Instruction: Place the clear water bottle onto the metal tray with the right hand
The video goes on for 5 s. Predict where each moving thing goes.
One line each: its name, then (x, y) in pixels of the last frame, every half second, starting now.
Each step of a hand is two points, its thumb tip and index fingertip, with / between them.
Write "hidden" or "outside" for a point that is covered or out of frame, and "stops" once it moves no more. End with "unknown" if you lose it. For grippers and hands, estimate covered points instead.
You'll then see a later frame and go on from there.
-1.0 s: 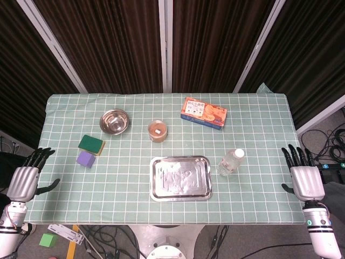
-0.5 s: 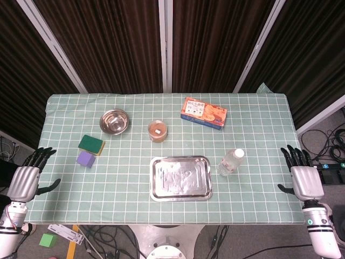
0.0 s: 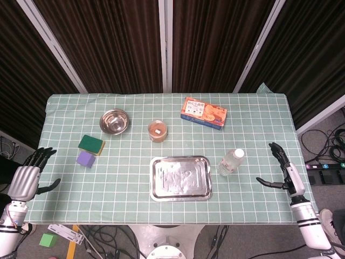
clear water bottle: (230, 162) (230, 163) (230, 163) (223, 156) (208, 145) (208, 145) (223, 141) (226, 144) (220, 149) (195, 159) (185, 169)
left robot hand: (60, 179)/(57, 151) (58, 178)/(54, 150) (56, 178)/(53, 149) (57, 179)/(53, 150) (56, 179)/(51, 151) (55, 179)/(51, 150) (57, 179)/(53, 150) (57, 179)/(53, 151) (57, 179)/(52, 150) (55, 179)/(50, 150) (52, 180)/(47, 151)
right robot hand: (257, 178)/(270, 144) (233, 175)/(239, 149) (218, 169)/(220, 158) (211, 161)/(213, 149) (195, 149)/(197, 137) (195, 150)/(198, 138) (209, 145)/(214, 134) (212, 148)/(216, 138) (207, 154)/(210, 144) (183, 166)/(185, 154) (175, 177)/(177, 162)

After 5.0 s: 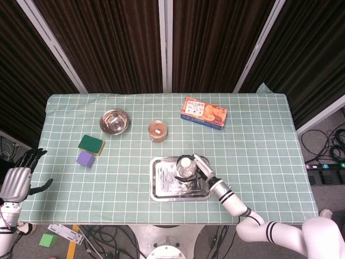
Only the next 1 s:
right robot hand: (175, 177)/(177, 162) (185, 188)/(180, 152) (231, 179)/(224, 143)

